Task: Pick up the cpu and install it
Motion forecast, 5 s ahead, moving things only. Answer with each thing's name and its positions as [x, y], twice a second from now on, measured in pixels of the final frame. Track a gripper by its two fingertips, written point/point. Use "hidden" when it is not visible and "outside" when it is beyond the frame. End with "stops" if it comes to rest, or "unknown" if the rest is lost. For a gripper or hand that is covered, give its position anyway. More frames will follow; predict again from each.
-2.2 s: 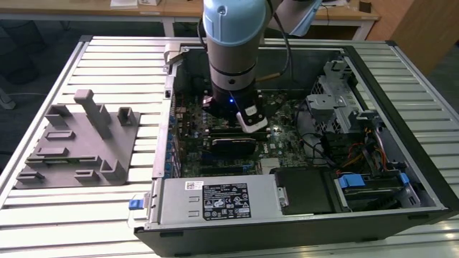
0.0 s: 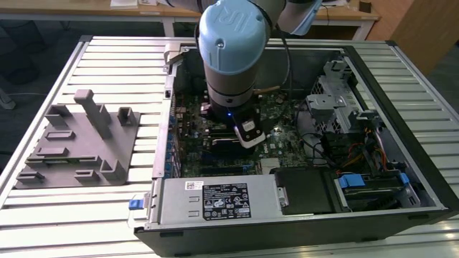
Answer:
gripper: [229, 125]/[229, 125] [227, 125]/[227, 125] [226, 124]/[226, 124] [225, 123]/[225, 123] [225, 123]/[225, 123] [225, 123]/[224, 123] [223, 123]/[222, 123] stops

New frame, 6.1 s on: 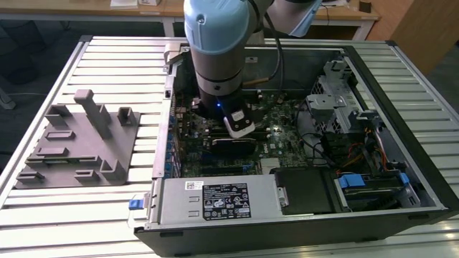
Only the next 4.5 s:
gripper: [222, 124]/[222, 124] [225, 124]/[225, 124] [228, 123]/[227, 123] [231, 122]/[231, 122] [234, 120]/[234, 120] [237, 119]/[237, 119] [239, 116]/[239, 116] [241, 114]/[241, 114] stops

